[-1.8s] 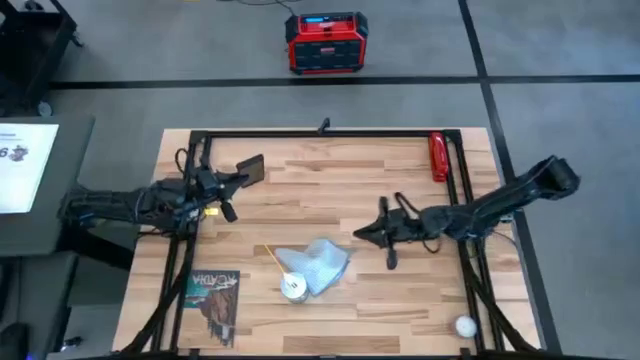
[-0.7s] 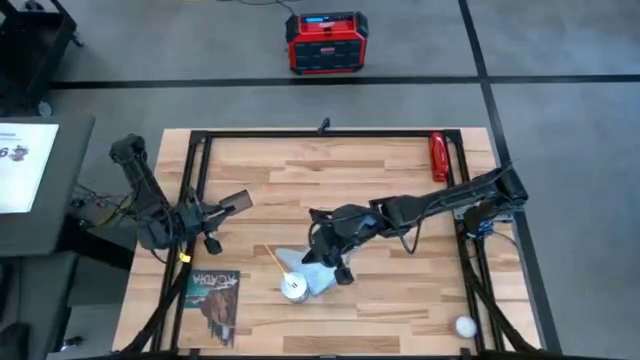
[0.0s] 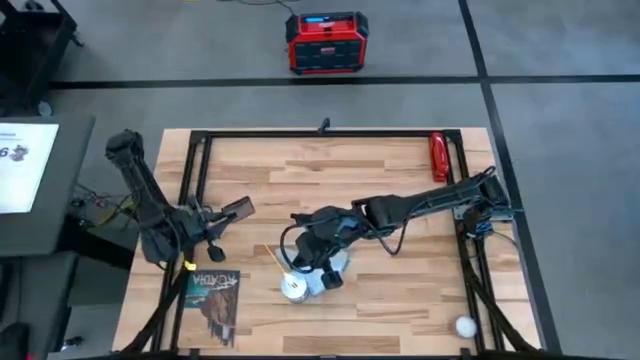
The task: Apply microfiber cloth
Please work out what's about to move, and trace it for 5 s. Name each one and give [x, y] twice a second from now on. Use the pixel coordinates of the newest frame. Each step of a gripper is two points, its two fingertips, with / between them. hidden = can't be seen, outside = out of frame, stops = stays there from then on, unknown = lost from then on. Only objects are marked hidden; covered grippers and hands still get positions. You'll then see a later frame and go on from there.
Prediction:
right gripper: [293, 261]/[299, 267] [293, 273]/[301, 278] [288, 274]/[302, 279] [285, 273]/[301, 280] [286, 270]/[301, 277] [286, 270]/[301, 278] [286, 271]/[301, 278] [285, 273]/[300, 280] [282, 274]/[297, 280] [279, 275]/[295, 281] [276, 276]/[294, 282]

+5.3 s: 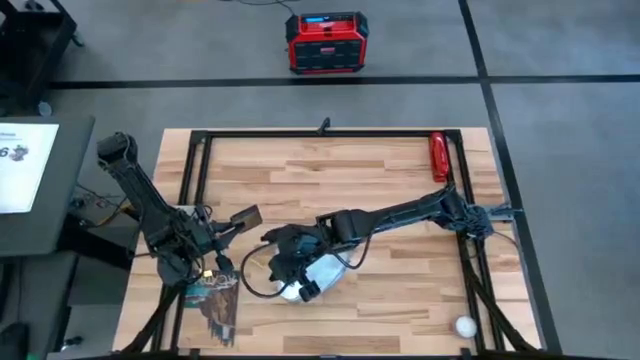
black smartphone: [246, 219] [246, 219] [251, 219] [259, 219] [260, 215] [260, 211] [261, 209] [262, 208] stops
left gripper: [245, 224]/[244, 227] [245, 223]/[244, 226] [248, 223]/[247, 226] [255, 222]/[255, 226] [256, 218]/[256, 222] [258, 214]/[257, 217] [259, 212]/[258, 215] stops
right gripper: [274, 277]/[293, 282] [275, 264]/[293, 272] stops

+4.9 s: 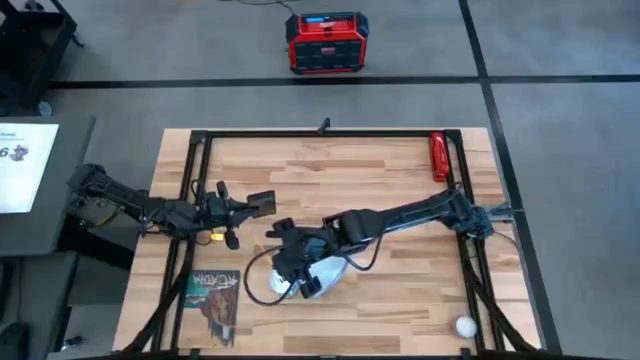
black smartphone: [261, 204] [261, 204] [261, 202] [260, 201] [261, 201] [256, 203] [244, 210] stops
left gripper: [259, 208]/[258, 211] [259, 207]/[258, 210] [258, 205]/[257, 209] [258, 204]/[257, 208] [259, 204]/[258, 208] [254, 207]/[253, 210] [243, 214]/[242, 217] stops
right gripper: [277, 268]/[294, 277] [274, 266]/[291, 275] [269, 263]/[287, 273] [274, 267]/[290, 275] [277, 261]/[293, 268] [279, 254]/[295, 260] [282, 267]/[297, 272] [283, 276]/[298, 281] [281, 271]/[296, 278] stops

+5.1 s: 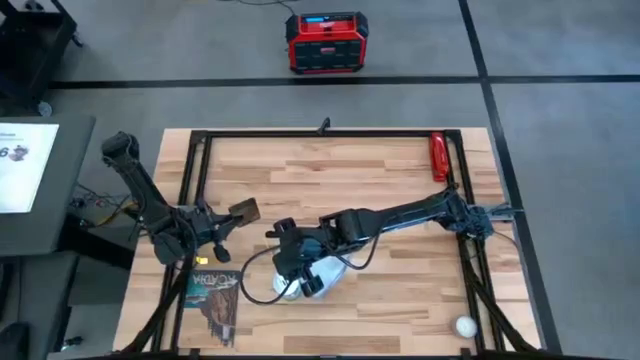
black smartphone: [244, 212] [244, 212] [244, 212] [244, 212] [246, 211] [251, 209] [255, 207] [259, 204] stops
left gripper: [243, 217]/[242, 220] [243, 217]/[242, 220] [243, 217]/[242, 220] [243, 217]/[242, 220] [245, 216]/[244, 219] [249, 214]/[248, 217] [253, 211]/[252, 214] [257, 208]/[256, 211] [258, 208]/[257, 211] stops
right gripper: [280, 272]/[295, 278] [280, 272]/[295, 278] [280, 272]/[295, 278] [279, 273]/[294, 279] [291, 258]/[303, 267] [313, 232]/[319, 246] [331, 217]/[333, 234] [331, 239]/[335, 257] [319, 250]/[324, 267] [315, 254]/[319, 265] [311, 249]/[312, 253]

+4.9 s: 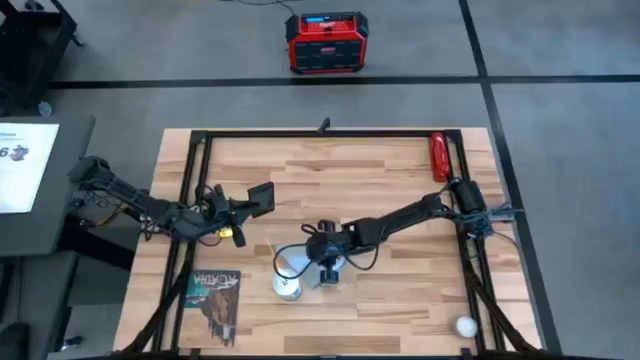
black smartphone: [261, 200] [259, 195] [258, 185] [259, 180] [258, 179] stops
light blue microfiber cloth: [312, 262] [298, 225] [277, 198] [262, 194] [261, 194] [262, 195] [266, 197] [262, 191] [261, 189] [267, 190] [264, 183]
left gripper: [260, 204]/[259, 207] [259, 199]/[258, 202] [258, 191]/[257, 194] [257, 187]/[256, 190] stops
right gripper: [312, 255]/[313, 259] [303, 221]/[303, 225] [285, 194]/[285, 197] [269, 189]/[269, 193] [265, 188]/[265, 192] [264, 187]/[264, 191] [265, 187]/[265, 191] [261, 179]/[261, 183] [263, 178]/[263, 182] [269, 180]/[269, 184] [268, 174]/[268, 178]

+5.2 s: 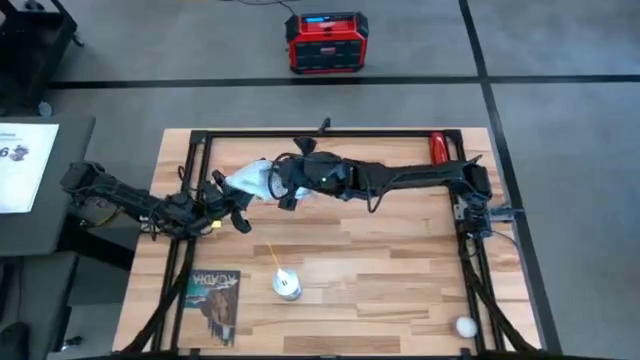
black smartphone: [254, 177] [263, 186] [272, 194] [279, 201] [277, 204] [278, 210] [284, 219] [290, 224] [294, 228] [296, 232] [298, 236]
light blue microfiber cloth: [263, 180] [310, 189] [358, 198] [394, 207] [381, 214] [372, 218] stops
left gripper: [254, 184]/[254, 187] [262, 191]/[261, 194] [269, 198]/[268, 201] [275, 204]/[274, 207] [273, 206]/[272, 209] [274, 212]/[273, 214] [280, 219]/[277, 221] [286, 223]/[282, 226] [291, 224]/[284, 230] [294, 225]/[281, 238] [296, 226]/[279, 244]
right gripper: [267, 172]/[267, 176] [313, 185]/[313, 189] [359, 198]/[360, 202] [394, 211]/[395, 215] [383, 216]/[383, 223] [376, 216]/[375, 227] stops

